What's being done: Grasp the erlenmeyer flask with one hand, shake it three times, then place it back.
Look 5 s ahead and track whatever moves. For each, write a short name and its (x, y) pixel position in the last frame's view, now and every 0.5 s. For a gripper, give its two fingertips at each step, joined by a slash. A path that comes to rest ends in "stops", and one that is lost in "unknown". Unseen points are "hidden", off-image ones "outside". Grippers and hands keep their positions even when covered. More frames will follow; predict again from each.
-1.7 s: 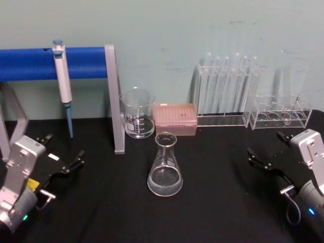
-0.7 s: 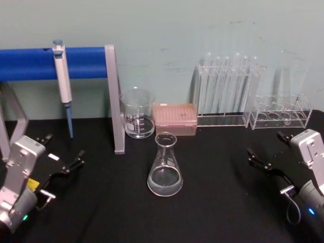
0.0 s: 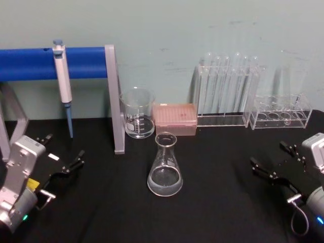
robot's right gripper: (252, 162)/(280, 146) (234, 180)/(259, 160) (211, 185)/(233, 163) (190, 182)/(211, 158) (181, 175)/(202, 151) (172, 173)/(192, 150) (165, 170)/(185, 147) (159, 165)/(179, 142) (156, 158)/(177, 136) (153, 155)/(174, 134) (153, 153)/(174, 133)

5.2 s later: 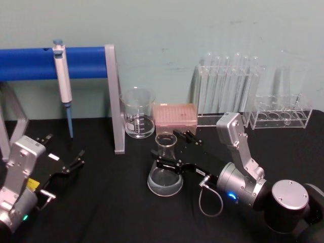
glass erlenmeyer flask: (165, 167) (165, 167) (166, 166) (168, 164) (170, 159) (173, 154) (182, 145) (189, 138) (184, 144) (169, 158) (165, 162)
robot's right gripper: (153, 153)/(175, 133) (153, 154)/(174, 134) (157, 149)/(170, 137) (159, 148)/(168, 139) (159, 147)/(169, 138) (165, 137)/(176, 129) (178, 121)/(189, 114) (186, 116)/(198, 109) (179, 122)/(192, 114) (158, 142)/(169, 131) (157, 143)/(168, 132)

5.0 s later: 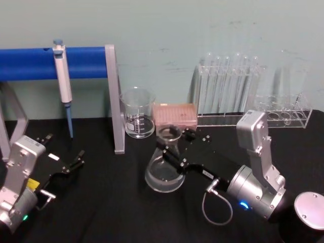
glass erlenmeyer flask: (166, 161) (200, 136) (235, 128) (236, 128) (207, 137) (181, 150) (182, 149) (195, 144) (225, 134) (248, 127) (224, 132)
robot's right gripper: (159, 141)/(170, 131) (197, 115)/(210, 109) (234, 105)/(249, 102) (235, 106)/(249, 102) (200, 117)/(214, 110) (169, 136)/(181, 126) (166, 138)/(177, 128) (194, 119)/(207, 112) (233, 105)/(247, 101) (246, 104)/(260, 100) (219, 109)/(233, 104)

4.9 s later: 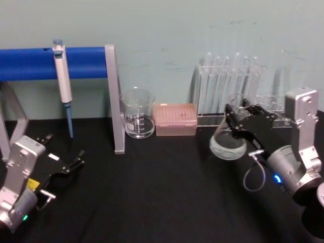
glass erlenmeyer flask: (231, 130) (197, 140) (190, 145) (183, 150) (179, 154) (177, 158) (175, 162) (174, 164) (174, 166) stops
robot's right gripper: (227, 108)/(241, 103) (191, 119)/(203, 112) (174, 131)/(186, 122) (172, 133)/(183, 124) (172, 135)/(182, 126) (171, 140)/(182, 131) (170, 143)/(180, 134) (167, 147)/(177, 138) (166, 149)/(176, 140) stops

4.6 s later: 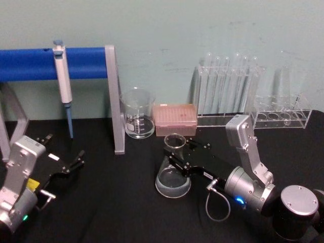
robot's right gripper: (167, 150)/(177, 141) (167, 150)/(177, 141) (167, 151)/(177, 142) (162, 156)/(182, 139) (161, 156)/(183, 137) (167, 159)/(188, 139) (198, 160)/(221, 142) (237, 134)/(265, 125) stops

